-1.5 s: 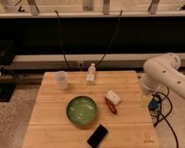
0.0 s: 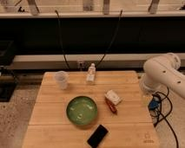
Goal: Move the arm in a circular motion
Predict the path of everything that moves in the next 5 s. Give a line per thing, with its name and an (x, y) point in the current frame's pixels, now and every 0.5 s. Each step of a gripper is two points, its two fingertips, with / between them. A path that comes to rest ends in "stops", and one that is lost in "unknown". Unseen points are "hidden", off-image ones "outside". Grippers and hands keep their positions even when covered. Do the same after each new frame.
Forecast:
robot's right gripper: (142, 107)/(137, 86) (135, 105)/(130, 85) (132, 104)/(126, 84) (129, 102)/(123, 82) (127, 101)/(120, 82) (126, 100)/(119, 81) (126, 100)/(118, 81) (125, 100)/(117, 82) (125, 100)/(116, 82) (125, 100)/(115, 82) (125, 99)/(113, 82)

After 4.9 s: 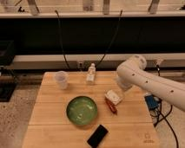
robot's right gripper: (125, 99)/(114, 82) (124, 99)/(113, 82) (125, 98)/(112, 82) (125, 98)/(112, 82) (125, 97)/(112, 82) (125, 97)/(111, 83) (125, 97)/(111, 82) (125, 96)/(110, 82) (124, 96)/(110, 82) stops

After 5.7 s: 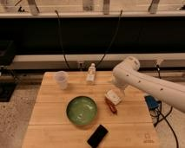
robot's right gripper: (124, 96)/(108, 84) (124, 95)/(107, 85) (125, 94)/(108, 85) (124, 94)/(107, 85) stops

